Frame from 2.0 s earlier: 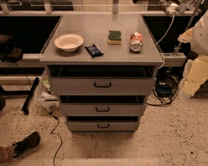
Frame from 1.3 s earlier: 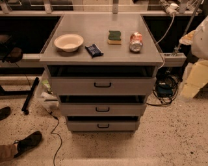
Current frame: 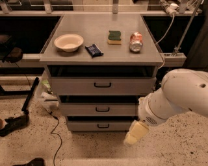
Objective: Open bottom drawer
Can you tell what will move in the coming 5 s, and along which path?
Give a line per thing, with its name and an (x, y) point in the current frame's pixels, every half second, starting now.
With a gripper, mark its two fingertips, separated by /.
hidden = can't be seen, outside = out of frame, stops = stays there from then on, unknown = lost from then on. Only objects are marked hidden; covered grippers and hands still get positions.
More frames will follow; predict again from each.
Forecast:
robot gripper with yellow fingers: (127, 144)/(139, 99) (127, 146)/(141, 105) (128, 149)/(142, 115) (122, 150)/(134, 119) (116, 151)/(126, 124) (117, 151)/(127, 124) (119, 151)/(127, 125) (119, 151)/(125, 126) (118, 148)/(124, 123) (117, 145)/(123, 121) (115, 143)/(121, 118)

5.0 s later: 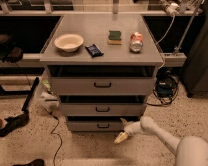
gray drawer with black handle: (103, 124) (103, 124) (103, 124) (103, 124) (103, 126) (103, 127) (103, 126) (103, 126) (103, 125) (103, 127) (103, 128)
robot gripper with yellow fingers: (115, 143)/(121, 118) (114, 140)/(120, 116) (115, 139)/(122, 117) (116, 134)/(121, 118) (117, 131)/(120, 122) (118, 131)/(119, 124) (116, 133)/(120, 121) (117, 139)/(123, 119) (120, 144)/(125, 121) (120, 140)/(125, 123) (122, 135)/(124, 127)

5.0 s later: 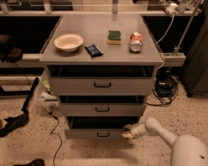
gray drawer with black handle: (103, 128) (103, 131) (103, 131) (103, 132) (103, 134) (103, 134) (103, 134) (103, 134) (103, 136) (103, 138) (103, 138)
robot gripper with yellow fingers: (122, 135)/(124, 127) (123, 137)/(123, 132) (123, 137)/(123, 132) (124, 139)/(124, 134) (124, 146)/(127, 134) (125, 152)/(129, 130) (124, 155)/(129, 130) (125, 158)/(129, 134) (124, 155)/(128, 140) (125, 153)/(126, 144) (125, 155)/(126, 145)

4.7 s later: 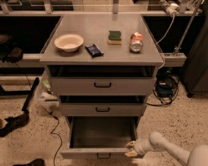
robot gripper with yellow fingers: (125, 154)/(126, 146) (125, 155)/(126, 145) (126, 159)/(128, 140) (127, 164)/(130, 136) (128, 165)/(131, 140) (127, 165)/(130, 143) (124, 165)/(128, 147) (125, 158)/(127, 148) (125, 156)/(126, 149) (125, 155)/(126, 149) (125, 154)/(126, 149)

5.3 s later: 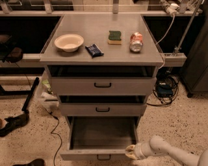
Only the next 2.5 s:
robot gripper with yellow fingers: (125, 154)/(125, 149) (123, 156)/(124, 145) (124, 165)/(125, 136) (128, 165)/(130, 135) (132, 164)/(134, 134) (144, 161)/(149, 130)

